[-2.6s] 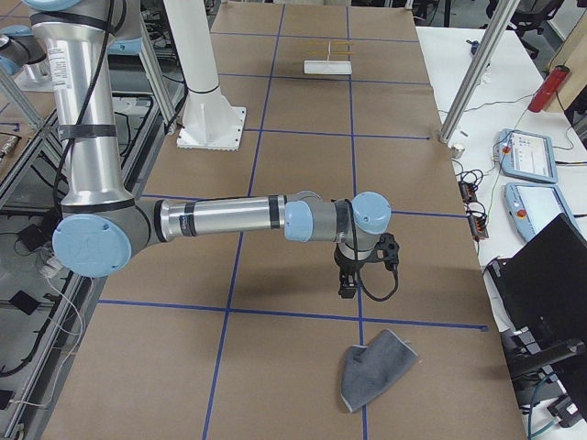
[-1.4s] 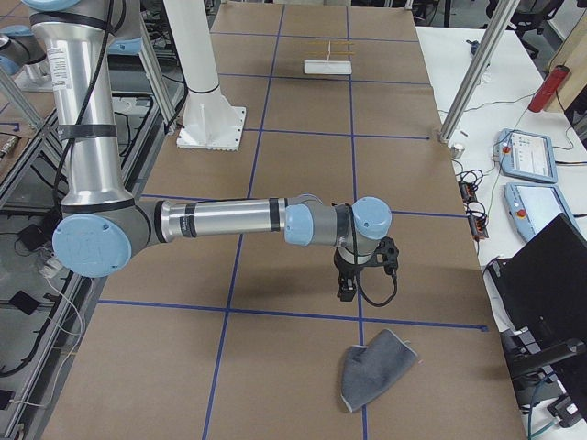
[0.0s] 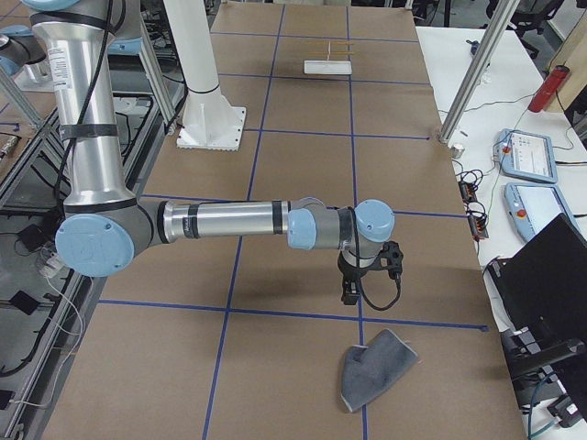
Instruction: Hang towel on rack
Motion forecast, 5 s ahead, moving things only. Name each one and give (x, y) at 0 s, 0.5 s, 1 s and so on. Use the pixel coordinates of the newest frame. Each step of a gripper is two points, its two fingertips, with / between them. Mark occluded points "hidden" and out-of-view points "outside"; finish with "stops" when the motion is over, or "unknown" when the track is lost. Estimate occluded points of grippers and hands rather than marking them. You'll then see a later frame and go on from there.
grey and blue towel: (375, 368) (375, 368) (375, 368) (375, 368) (375, 368) (377, 370) (381, 371) (384, 373) (402, 353) (403, 277) (396, 181)
robot's left gripper: outside outside outside outside outside outside outside outside outside outside outside/(364, 2)
robot's right gripper: (343, 269)/(345, 299) (345, 298)/(352, 330) (360, 337)/(371, 369) (365, 339)/(377, 369) (360, 344)/(372, 374) (355, 349)/(367, 379) (359, 363)/(363, 373) (385, 365)/(386, 366) (420, 327)/(421, 328) (423, 230)/(423, 231) (397, 166)/(397, 166)

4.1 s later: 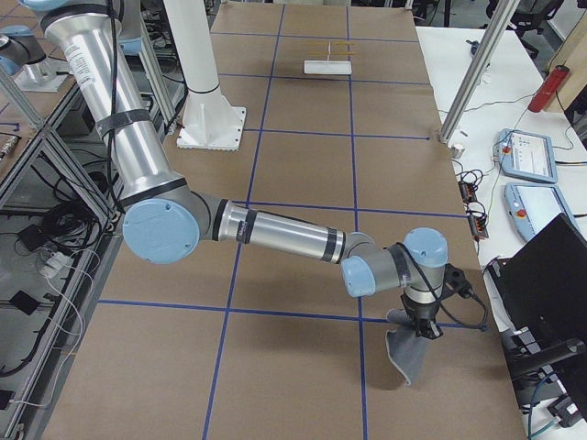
grey and blue towel: (408, 346) (401, 250) (393, 174) (381, 151) (369, 128) (361, 114) (359, 112) (356, 111) stops
robot's left gripper: outside outside (367, 2)/(369, 9) (368, 34)/(375, 39) (362, 58)/(373, 60) (359, 76)/(371, 76) (359, 81)/(370, 80) (353, 86)/(366, 85) (349, 89)/(361, 88) (350, 90)/(360, 89) (352, 92)/(358, 91)
robot's right gripper: (426, 304)/(427, 304) (415, 206)/(416, 206) (392, 155)/(393, 155) (383, 128)/(383, 129) (368, 110)/(368, 111) (356, 96)/(356, 97) (351, 95)/(351, 95) stops

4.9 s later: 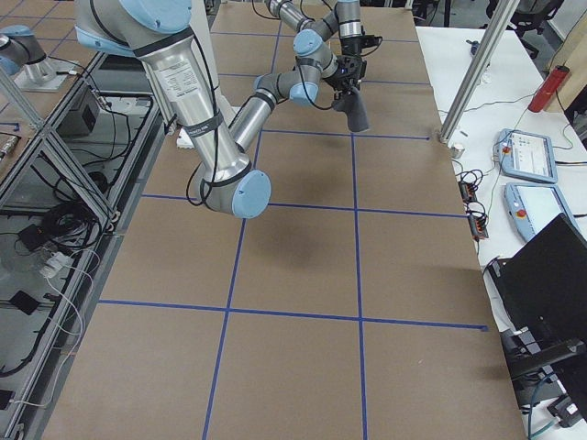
grey and blue towel: (353, 111) (349, 114) (346, 116) (352, 86) (359, 56) (355, 45) (347, 43) (342, 45) stops
robot's left gripper: (351, 91)/(359, 90) (355, 91)/(355, 91) (359, 87)/(359, 87) (366, 62)/(366, 62) (368, 31)/(368, 31) (362, 20)/(362, 20) (351, 20)/(351, 20) (338, 20)/(338, 20) (333, 21)/(333, 21) (338, 24)/(338, 24) (341, 18)/(341, 23)
robot's right gripper: (352, 93)/(352, 94) (352, 93)/(352, 93) (351, 93)/(350, 98) (349, 95)/(346, 116) (355, 117)/(354, 138) (368, 152)/(370, 173) (373, 204)/(384, 225) (368, 231)/(377, 254) (358, 244)/(365, 270) (355, 249)/(361, 275) (353, 254)/(357, 281)

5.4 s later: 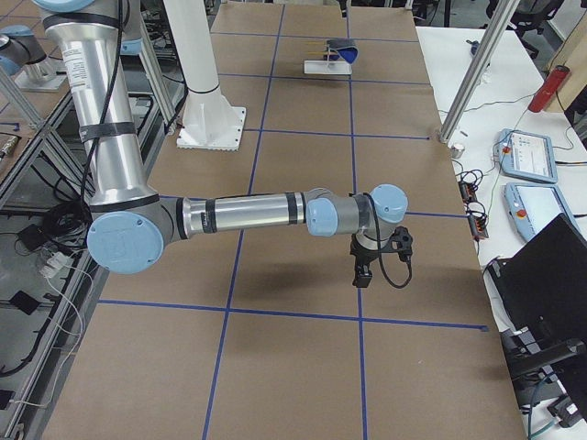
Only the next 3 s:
robot's left gripper: (347, 9)/(347, 16) outside outside outside outside stops
robot's right gripper: (353, 255)/(356, 283) (348, 264)/(349, 294) (341, 278)/(341, 308) (343, 280)/(343, 312) (340, 278)/(339, 310) (342, 275)/(340, 307) (341, 280)/(338, 312)

